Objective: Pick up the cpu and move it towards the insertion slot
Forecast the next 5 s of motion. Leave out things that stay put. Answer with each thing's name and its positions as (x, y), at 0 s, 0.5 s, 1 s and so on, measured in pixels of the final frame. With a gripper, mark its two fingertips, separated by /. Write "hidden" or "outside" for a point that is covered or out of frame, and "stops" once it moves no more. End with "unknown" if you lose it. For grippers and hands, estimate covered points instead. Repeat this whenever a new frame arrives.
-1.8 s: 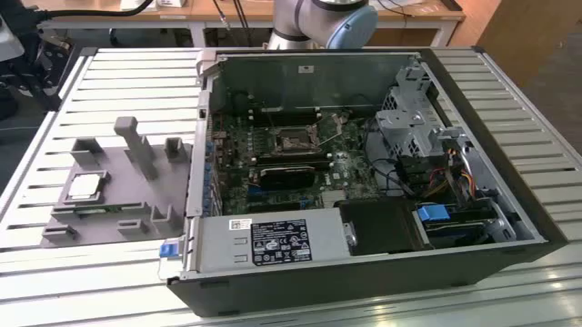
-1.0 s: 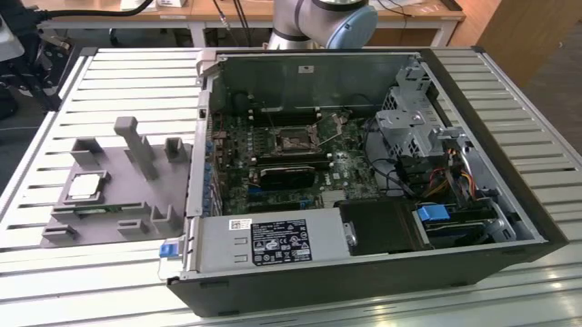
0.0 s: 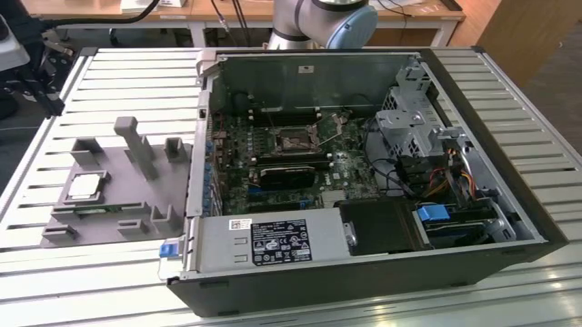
gripper: (58, 110)/(58, 110) (61, 114)/(61, 114) (63, 118)/(63, 118) (65, 121)/(65, 121) (67, 125)/(67, 125) (69, 129)/(69, 129) (71, 132)/(71, 132) (73, 135)/(73, 135) (75, 138)/(75, 138) (76, 141)/(76, 141) (79, 145)/(79, 145)

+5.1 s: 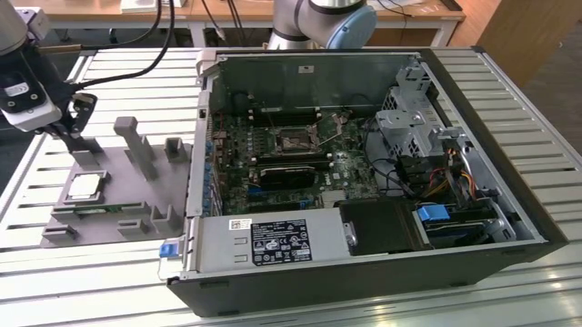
gripper: (79, 146)/(79, 146) (81, 150)/(80, 150) (80, 154)/(80, 154) (79, 160)/(79, 160) (78, 165)/(78, 165) (78, 170)/(78, 170) (78, 174)/(78, 174) (80, 176)/(80, 176) (82, 179)/(82, 179) stops

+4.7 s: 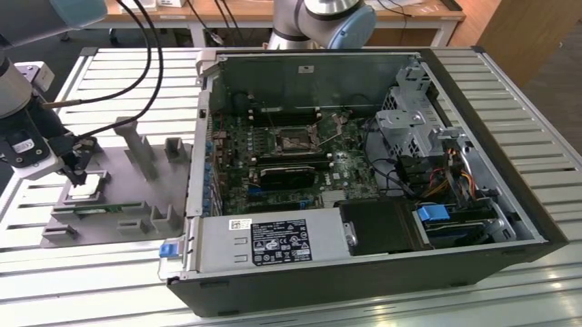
gripper: (83, 180)/(83, 180) (83, 182)/(83, 182) (85, 184)/(84, 184) (85, 184)/(84, 184) (89, 184)/(80, 185) (94, 183)/(74, 185) (99, 181)/(68, 185) (101, 183)/(68, 186) stops

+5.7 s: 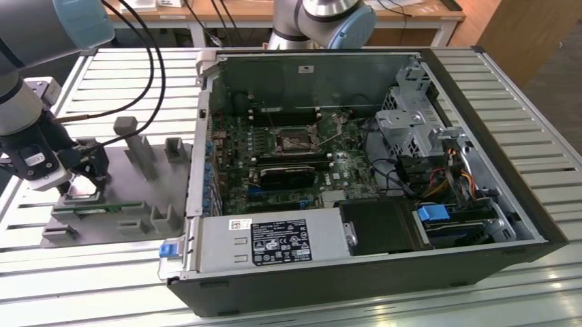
silver square CPU: (85, 185) (85, 185) (85, 185) (85, 185) (85, 185) (85, 185) (85, 185) (85, 185) (82, 183) (80, 180) (75, 176)
gripper: (103, 186)/(70, 189) (101, 186)/(68, 189) (103, 186)/(70, 189) (103, 186)/(70, 189) (104, 186)/(71, 189) (104, 186)/(71, 189) (101, 187)/(74, 189) (101, 187)/(74, 189) (99, 184)/(72, 187) (96, 181)/(69, 183) (93, 177)/(65, 179)

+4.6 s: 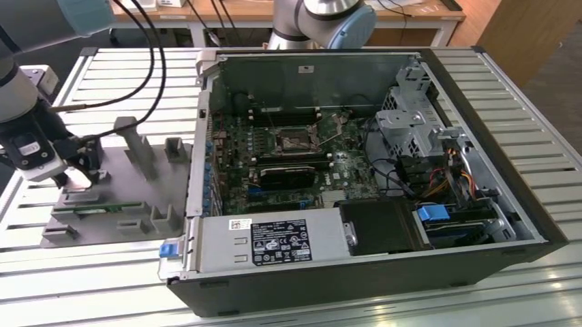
silver square CPU: (79, 180) (75, 175) (70, 171) (65, 166) (61, 162) (57, 157) (53, 152) (49, 146) (45, 140) (40, 132) (34, 125)
gripper: (96, 180)/(68, 182) (92, 176)/(65, 178) (89, 171)/(60, 174) (86, 167)/(56, 169) (82, 162)/(53, 164) (79, 157)/(49, 159) (75, 151)/(44, 154) (72, 146)/(40, 149) (68, 140)/(36, 143) (64, 134)/(31, 137) (60, 127)/(26, 130)

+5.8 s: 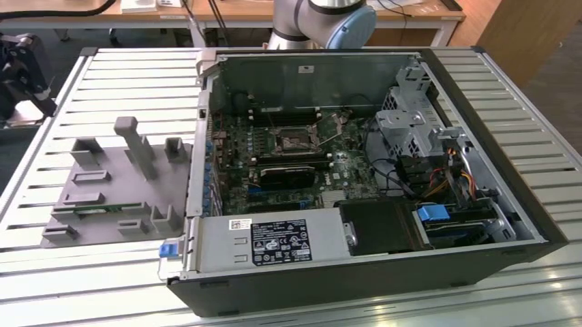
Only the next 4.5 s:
silver square CPU: (25, 113) (23, 110) (21, 108) (19, 105) (19, 103) (28, 103) (37, 103) (46, 102) (55, 102) (61, 102)
gripper: (50, 112)/(15, 115) (46, 105)/(10, 109) (43, 102)/(7, 106) (43, 102)/(7, 105) (46, 101)/(10, 105) (55, 101)/(19, 105) (64, 101)/(28, 105) (73, 101)/(37, 104) (80, 100)/(45, 104) (87, 100)/(52, 104)

